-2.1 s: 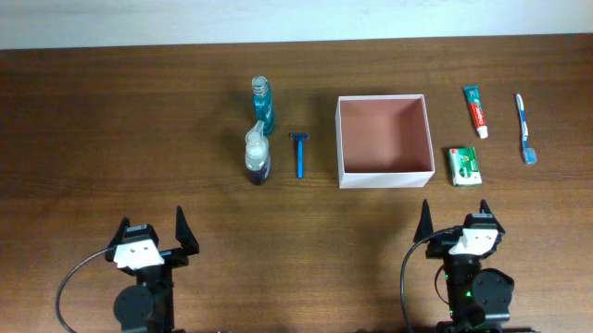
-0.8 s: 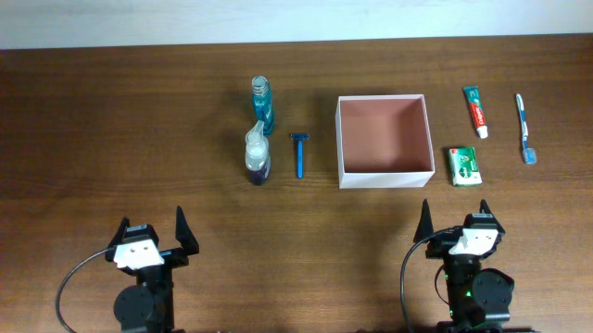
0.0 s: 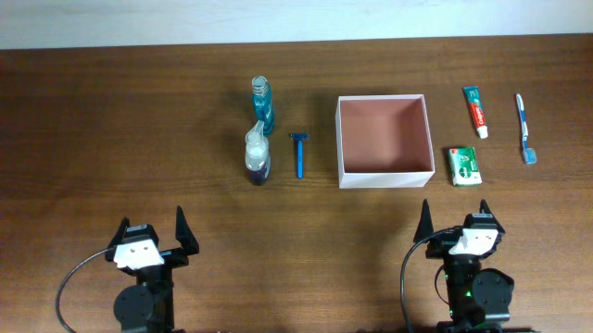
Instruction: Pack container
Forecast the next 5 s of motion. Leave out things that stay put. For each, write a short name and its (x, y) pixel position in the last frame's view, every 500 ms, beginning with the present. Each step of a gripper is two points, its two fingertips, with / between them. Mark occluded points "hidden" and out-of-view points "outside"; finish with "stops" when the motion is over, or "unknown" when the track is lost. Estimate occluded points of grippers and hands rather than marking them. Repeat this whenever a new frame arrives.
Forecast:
robot's left gripper: (128, 219)/(178, 210) (128, 219)/(178, 210) (125, 215)/(175, 206) (138, 197)/(194, 202) (149, 99)/(208, 136) (221, 57)/(260, 94) (231, 106)/(280, 127) (227, 114)/(275, 126) (236, 139)/(279, 148) stops

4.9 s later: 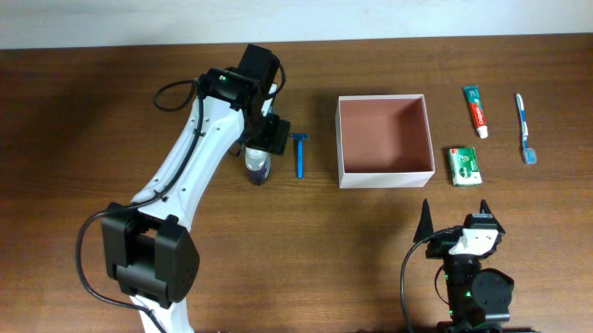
clear pump bottle with purple liquid: (258, 155) (258, 155) (258, 155) (258, 155) (258, 155) (258, 155) (258, 155) (257, 156) (257, 157) (256, 158) (261, 142)
robot's left gripper: (233, 136)/(277, 146) (235, 141)/(277, 151) (238, 138)/(277, 146) (242, 137)/(270, 143) (239, 133)/(265, 139) (241, 131)/(266, 136) (243, 131)/(269, 137) (243, 133)/(268, 139) (245, 138)/(265, 143) (249, 141)/(262, 144) (251, 119)/(265, 122)

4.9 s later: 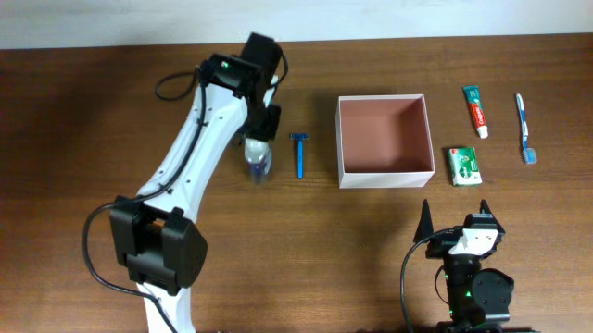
clear pump bottle with purple liquid: (258, 153) (287, 112) (358, 111) (381, 120) (375, 125) (372, 124) (371, 124) (361, 122) (350, 121) stops
robot's left gripper: (249, 132)/(263, 135) (265, 70)/(280, 73) (359, 45)/(369, 48) (395, 85)/(403, 89) (383, 89)/(391, 92) (382, 89)/(390, 93) (381, 89)/(389, 92) (368, 82)/(376, 85) (354, 84)/(362, 86) (350, 83)/(367, 87) (357, 34)/(382, 40)

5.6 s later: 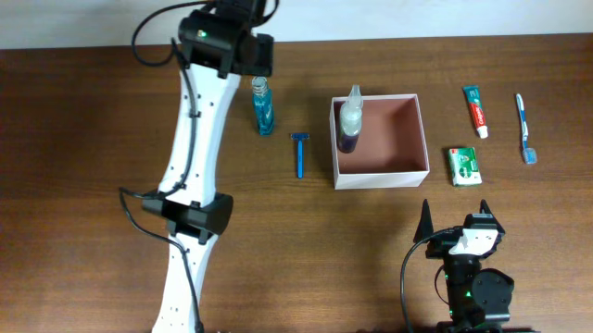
teal mouthwash bottle: (263, 106) (263, 106) (263, 106) (263, 106) (263, 106) (263, 107) (263, 107) (262, 107) (262, 107) (265, 82) (305, 47)
robot's left gripper: (231, 57)/(264, 60) (242, 68)/(272, 71) (249, 86)/(273, 88) (249, 88)/(272, 90) (254, 90)/(276, 92) (255, 98)/(277, 100) (254, 97)/(276, 99) (256, 96)/(274, 98) (258, 96)/(272, 98) (258, 80)/(273, 82) (287, 16)/(307, 19)

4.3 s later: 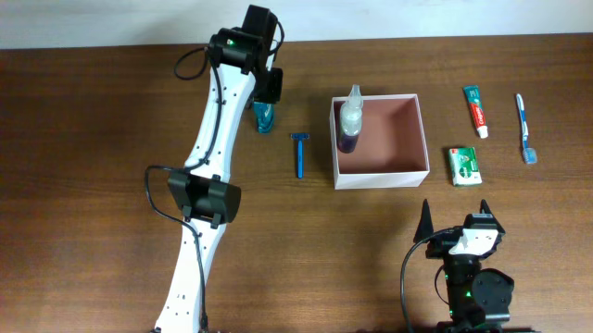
teal mouthwash bottle: (262, 106) (269, 46) (359, 48) (404, 68) (396, 83) (389, 98) (383, 110) (378, 117) (371, 127) stops
robot's left gripper: (258, 95)/(273, 97) (261, 30)/(279, 31) (349, 37)/(368, 43) (393, 60)/(412, 68) (390, 93)/(406, 97) (379, 101)/(395, 104) (376, 99)/(392, 103) (372, 106)/(388, 110) (370, 108)/(387, 113) (369, 106)/(388, 111) (373, 99)/(394, 104)

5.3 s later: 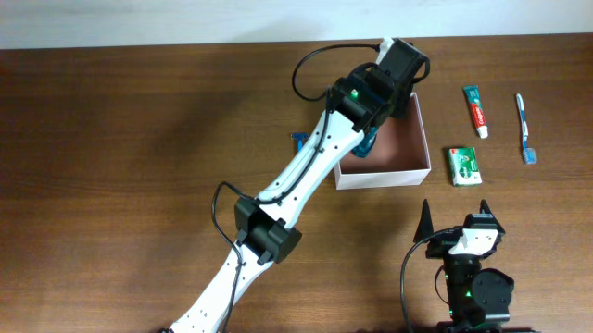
robot's left gripper: (377, 88)/(399, 94) (365, 78)/(390, 85) (256, 70)/(289, 71) (259, 117)/(289, 118) (266, 136)/(293, 137) (273, 140)/(299, 142) (279, 140)/(305, 141) (280, 140)/(307, 140) (281, 149)/(306, 149) (281, 154)/(306, 154) (285, 157)/(304, 157)

